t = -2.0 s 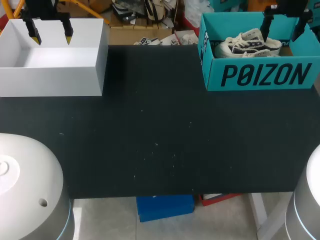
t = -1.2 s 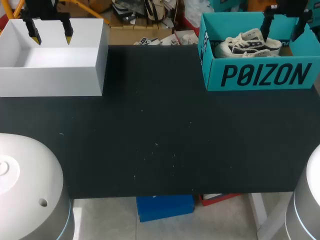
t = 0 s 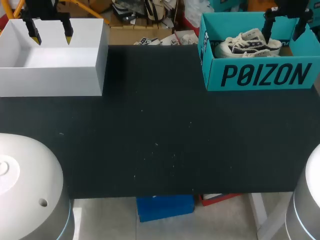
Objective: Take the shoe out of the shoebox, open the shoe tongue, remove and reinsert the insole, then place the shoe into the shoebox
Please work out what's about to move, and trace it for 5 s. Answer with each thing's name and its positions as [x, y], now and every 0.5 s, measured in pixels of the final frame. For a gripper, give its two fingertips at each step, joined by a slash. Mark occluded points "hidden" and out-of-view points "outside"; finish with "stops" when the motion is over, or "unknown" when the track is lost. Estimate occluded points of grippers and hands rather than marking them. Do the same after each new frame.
robot's right gripper: [267, 43]/[292, 40] [271, 44]/[289, 34] [279, 55]/[286, 40] [274, 49]/[273, 33] [267, 49]/[264, 31] [262, 48]/[259, 32] [258, 54]/[256, 43] [260, 57]/[259, 50] [259, 63]/[258, 57] [257, 66]/[256, 64] [257, 62]/[257, 61]

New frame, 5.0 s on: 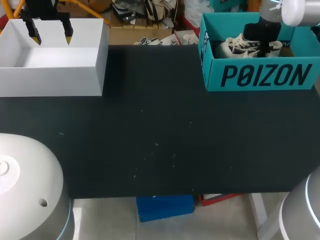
black and white canvas sneaker: [254, 63] [261, 53] [268, 42] [255, 44] [237, 50] [219, 55] [174, 87] [150, 116] [148, 124] [150, 127] [150, 127]
robot's right gripper: [257, 62]/[257, 61] [262, 51]/[262, 51] [269, 35]/[269, 34] [268, 20]/[268, 20] [256, 13]/[256, 13] [220, 45]/[220, 45] [174, 78]/[174, 78] [146, 109]/[146, 109] [149, 119]/[149, 118] [152, 122]/[153, 112] [152, 117]/[157, 99]

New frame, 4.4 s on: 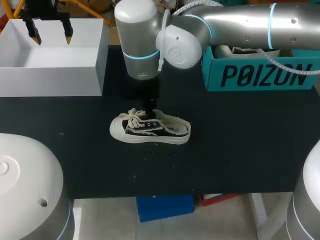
robot's right gripper: [152, 121]/[152, 114] [152, 118]/[156, 101] [159, 114]/[162, 95] [166, 114]/[169, 95] [166, 115]/[169, 95] [166, 115]/[169, 95] [166, 115]/[170, 96] [168, 124]/[171, 104] [174, 130]/[178, 111] [179, 135]/[183, 116] [179, 135]/[182, 117]

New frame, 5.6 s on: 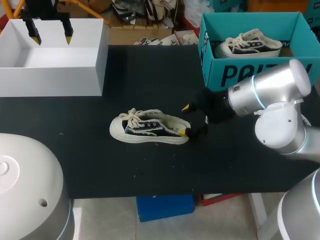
robot's left gripper: [41, 43]/[67, 43] [41, 43]/[67, 43] [41, 43]/[67, 43] [41, 43]/[67, 43] [41, 43]/[67, 43] [41, 43]/[67, 43] [41, 41]/[68, 39] [68, 47]/[96, 47] [98, 76]/[126, 76] [97, 77]/[126, 77] [114, 86]/[142, 90]
robot's right gripper: [178, 134]/[182, 115] [174, 136]/[178, 117] [173, 139]/[177, 120] [171, 140]/[176, 122] [172, 143]/[176, 125] stops

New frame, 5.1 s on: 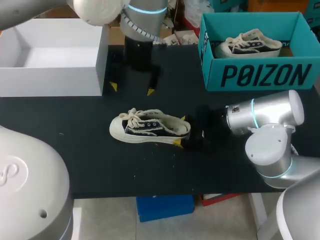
robot's left gripper: [117, 89]/[145, 93] [132, 101]/[158, 109] [139, 110]/[164, 118] [139, 114]/[163, 123] [139, 116]/[162, 126] [145, 119]/[157, 125] [152, 121]/[152, 122] [153, 114]/[154, 115] [147, 109]/[148, 109] [138, 108]/[139, 108] [132, 108]/[132, 108]

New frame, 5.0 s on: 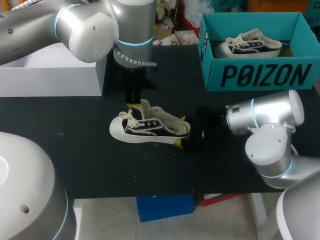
robot's left gripper: [132, 108]/[132, 108] [127, 107]/[128, 107] [122, 107]/[126, 107] [121, 98]/[144, 98] [130, 93]/[153, 100] [141, 87]/[156, 100] [148, 90]/[149, 99] [157, 88]/[157, 89] [154, 90]/[154, 90] [156, 97]/[156, 97] [156, 97]/[156, 98]

